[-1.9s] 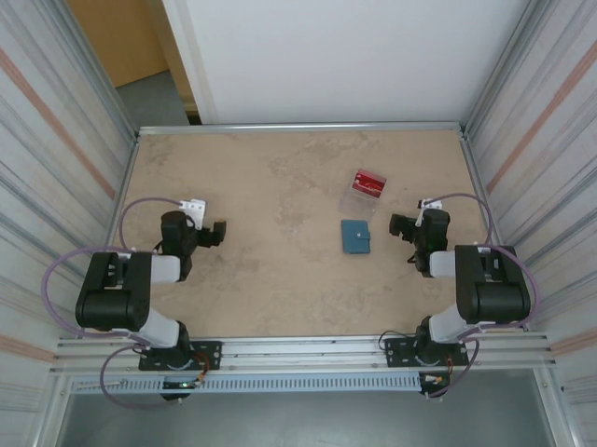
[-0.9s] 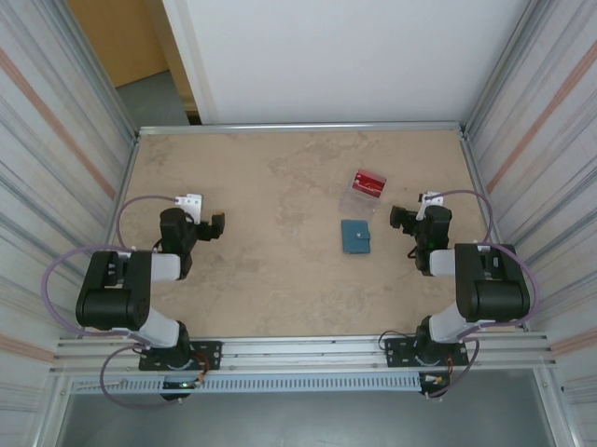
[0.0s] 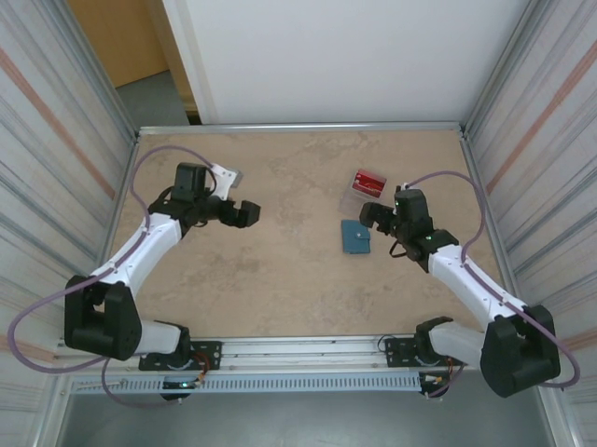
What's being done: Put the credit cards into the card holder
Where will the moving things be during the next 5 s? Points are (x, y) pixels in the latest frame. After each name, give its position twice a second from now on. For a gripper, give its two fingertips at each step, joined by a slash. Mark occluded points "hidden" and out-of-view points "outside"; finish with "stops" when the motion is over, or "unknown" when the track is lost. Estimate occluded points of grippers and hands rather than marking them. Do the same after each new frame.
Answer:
teal card holder wallet: (355, 237) (343, 235) (330, 232) (320, 231) (312, 230) (312, 230) (312, 230) (312, 229) (305, 215) (298, 206) (298, 208)
robot's left gripper: (234, 201)/(259, 211) (232, 204)/(256, 207) (236, 207)/(256, 207) (256, 219)/(271, 216) (289, 226)/(299, 223) (296, 233)/(306, 229) (297, 236)/(304, 233) (302, 233)/(303, 232) (295, 209)/(296, 209) (285, 208)/(285, 208) (289, 210)/(289, 210)
robot's right gripper: (368, 210)/(399, 218) (354, 226)/(378, 235) (328, 229)/(351, 236) (310, 220)/(332, 225) (349, 225)/(373, 231) (367, 237)/(392, 244) (369, 240)/(394, 248) (370, 240)/(394, 248) (333, 223)/(355, 224) (308, 211)/(323, 212) (298, 204)/(310, 205)

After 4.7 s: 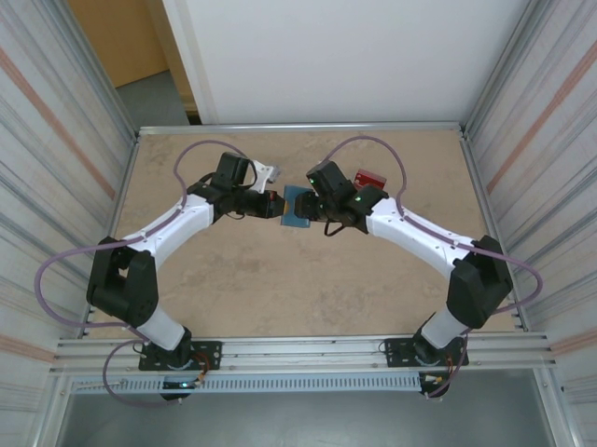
teal card holder wallet: (297, 207) (298, 209) (297, 211) (297, 212) (298, 213) (300, 213) (301, 231) (301, 242) stops
robot's left gripper: (287, 209)/(287, 209) (290, 211)/(290, 211) (290, 212)/(290, 212) (291, 215)/(291, 215) (291, 215)/(291, 215) (292, 215)/(293, 215) (295, 229)/(295, 229) (291, 244)/(294, 243) (268, 218)/(286, 218) (247, 201)/(268, 203) (248, 202)/(269, 204)
robot's right gripper: (301, 207)/(315, 208) (296, 205)/(307, 206) (297, 206)/(307, 208) (301, 210)/(305, 210) (302, 210)/(302, 210) (323, 219)/(323, 219) (330, 215)/(345, 218) (338, 225)/(354, 229) (313, 228)/(324, 230) (294, 228)/(298, 229) (309, 242)/(309, 242)

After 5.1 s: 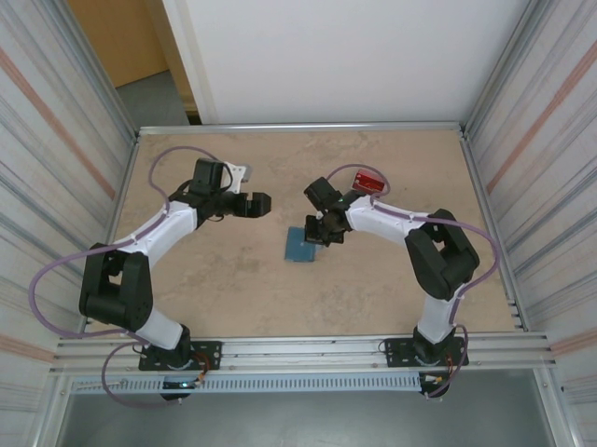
robot's left gripper: (249, 202)/(270, 205) (254, 197)/(276, 205) (271, 212)/(289, 232) (282, 230)/(294, 255) (280, 236)/(291, 263) (273, 225)/(285, 249) (272, 221)/(283, 241) (292, 235)/(288, 253) (302, 243)/(295, 256) (303, 241)/(297, 252) (302, 244)/(299, 250)
robot's right gripper: (313, 240)/(313, 240) (322, 243)/(322, 243) stops

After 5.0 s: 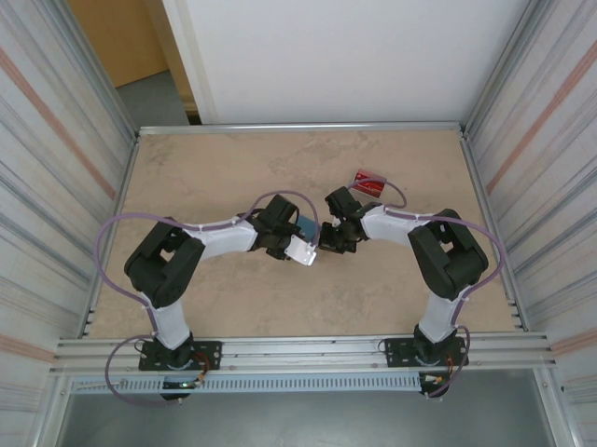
teal card holder wallet: (303, 233) (303, 230) (295, 226) (290, 230) (287, 230) (283, 231) (276, 231) (259, 237) (260, 238) (263, 237) (283, 247)
robot's left gripper: (302, 244)/(299, 250) (299, 241)/(299, 241) (296, 221)/(296, 221) (284, 225)/(284, 226) (286, 224)/(286, 224) (273, 219)/(286, 224) (225, 204)/(247, 207) (222, 207)/(236, 211) (242, 233)/(250, 235) (248, 245)/(253, 245) (263, 245)/(266, 245)
robot's right gripper: (324, 248)/(324, 248) (322, 246)/(322, 246) (323, 240)/(323, 240) (319, 235)/(319, 235) (294, 226)/(294, 226) (287, 229)/(287, 229) (268, 224)/(268, 224) (251, 235)/(251, 235) (262, 227)/(262, 227) (270, 226)/(270, 226) (296, 247)/(296, 247)

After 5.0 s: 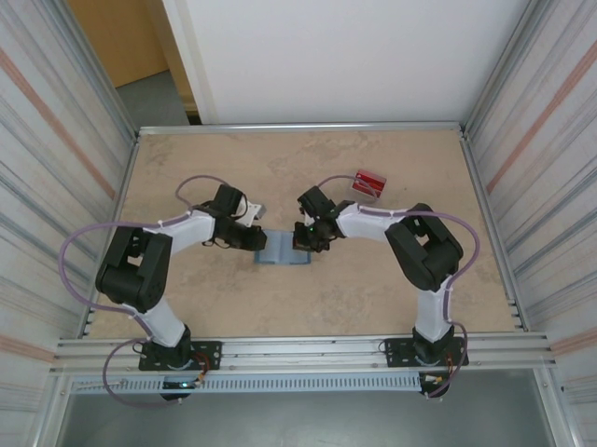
clear plastic card stand: (363, 196) (363, 196) (363, 196) (363, 196) (363, 196) (363, 196) (363, 197) (365, 201) (371, 230) (371, 236) (370, 236)
red credit card: (368, 184) (368, 184) (368, 184) (368, 184) (368, 184) (368, 184) (370, 186) (373, 191) (381, 221) (382, 226) (380, 228)
red credit card: (368, 184) (368, 184) (368, 184) (368, 184) (368, 184) (368, 184) (370, 186) (373, 191) (381, 221) (382, 226) (380, 228)
robot's left gripper: (263, 244)/(266, 245) (281, 241)/(284, 242) (273, 253)/(275, 253) (271, 253)/(274, 253) (263, 231)/(277, 235) (238, 217)/(261, 223) (230, 214)/(254, 219) (231, 214)/(254, 219) (238, 214)/(259, 220) (322, 217)/(338, 229) (343, 242)/(362, 244)
robot's right gripper: (296, 247)/(296, 247) (298, 252)/(298, 252) (301, 252)/(301, 252) (301, 249)/(301, 249) (318, 191)/(334, 195) (347, 148)/(368, 153) (351, 164)/(366, 165) (359, 178)/(369, 179) (370, 204)/(381, 206) (383, 202)/(402, 211) (379, 214)/(398, 227)

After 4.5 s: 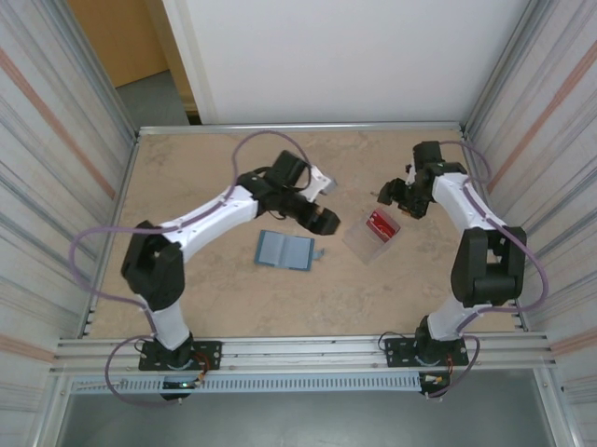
red credit card: (382, 226) (380, 228) (379, 230) (378, 232) (379, 233) (381, 235) (383, 236) stops
robot's left gripper: (320, 216)/(337, 228) (343, 242)/(362, 245) (349, 243)/(367, 244) (345, 238)/(357, 240) (345, 243)/(356, 245) (346, 241)/(356, 243) (347, 242)/(357, 244) stops
robot's right gripper: (383, 203)/(401, 211) (379, 214)/(398, 227) (375, 217)/(392, 229) (377, 224)/(397, 235) (376, 224)/(399, 230) (381, 227)/(404, 231) (383, 232)/(404, 234) (388, 232)/(406, 233) (390, 231)/(403, 233) (393, 229)/(401, 229) (393, 229)/(395, 229)

